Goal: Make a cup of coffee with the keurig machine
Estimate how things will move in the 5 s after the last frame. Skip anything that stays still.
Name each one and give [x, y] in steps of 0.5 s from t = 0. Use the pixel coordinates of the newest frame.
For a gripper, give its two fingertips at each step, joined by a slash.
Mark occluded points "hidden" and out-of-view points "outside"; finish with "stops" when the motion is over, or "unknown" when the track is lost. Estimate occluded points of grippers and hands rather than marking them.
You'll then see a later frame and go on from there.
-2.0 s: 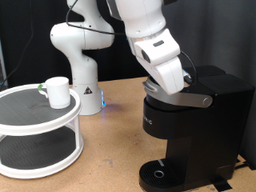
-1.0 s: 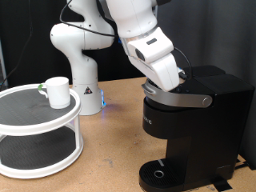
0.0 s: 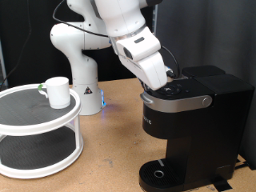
gripper: [151, 89]/[150, 89] [148, 88]/[148, 88] [147, 72]/[147, 72] [142, 70]/[142, 70] [119, 65]/[119, 65] [111, 70]/[111, 69] [102, 62]/[102, 62] [96, 62]/[96, 61] [94, 58]/[94, 58] [92, 58]/[92, 58] [95, 61]/[95, 61]

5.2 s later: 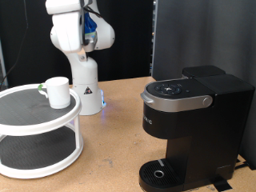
gripper: [97, 63]/[97, 63] [81, 57]/[81, 57] [80, 57]/[80, 57] [76, 49]/[76, 49] [68, 41]/[68, 41] [65, 41]/[65, 41] [53, 38]/[53, 38] [49, 42]/[49, 42] [47, 40]/[47, 40] [47, 40]/[47, 40] [41, 41]/[42, 41]

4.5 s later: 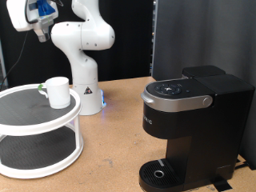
gripper: [47, 40]/[47, 40] [41, 41]/[42, 41] [36, 40]/[36, 40] [34, 40]/[34, 40] [34, 41]/[34, 41] [32, 47]/[32, 47] [29, 57]/[29, 57] [28, 63]/[28, 63] [31, 69]/[31, 69] [31, 73]/[32, 73] [30, 79]/[34, 74]

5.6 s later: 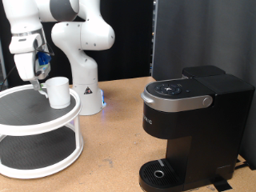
white mug: [57, 92] [57, 92] [57, 92] [57, 92] [57, 92] [57, 92] [57, 92] [57, 93] [57, 93] [58, 89] [60, 79]
gripper: [36, 85]/[43, 76] [39, 89]/[46, 79] [40, 91]/[47, 80] [38, 90]/[45, 80] [37, 87]/[45, 79] [38, 89]/[47, 81] [39, 90]/[48, 82] [40, 92]/[48, 84] [42, 91]/[46, 87] [44, 90]/[45, 90] [46, 84]/[47, 83]

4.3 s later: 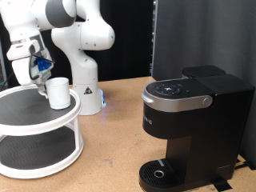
white mug: [57, 93] [60, 82] [61, 74] [69, 69] [78, 70] [81, 73] [87, 78] [90, 89] [100, 103] [107, 114] [109, 124]
gripper: [44, 90]/[45, 89] [45, 88]/[46, 88] [47, 75]/[48, 74] [48, 70]/[49, 69] [59, 66]/[60, 65] [64, 70]/[65, 69] [69, 71]/[70, 70] [71, 76]/[72, 75] [81, 95]/[82, 94] [89, 105]/[90, 104] [94, 113]/[95, 112]

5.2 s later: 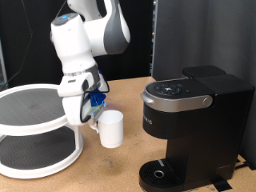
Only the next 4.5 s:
white mug: [110, 128] [110, 133] [110, 136] [116, 144] [123, 148] [127, 150] [131, 152] [136, 153] [140, 153] [143, 153]
gripper: [95, 117]/[96, 116] [96, 127]/[97, 126] [97, 129]/[98, 128] [98, 134]/[99, 133] [105, 142]/[106, 141] [112, 144]/[113, 143] [114, 146]/[115, 144] [119, 148]/[120, 147] [123, 147]/[123, 146] [127, 148]/[128, 147]

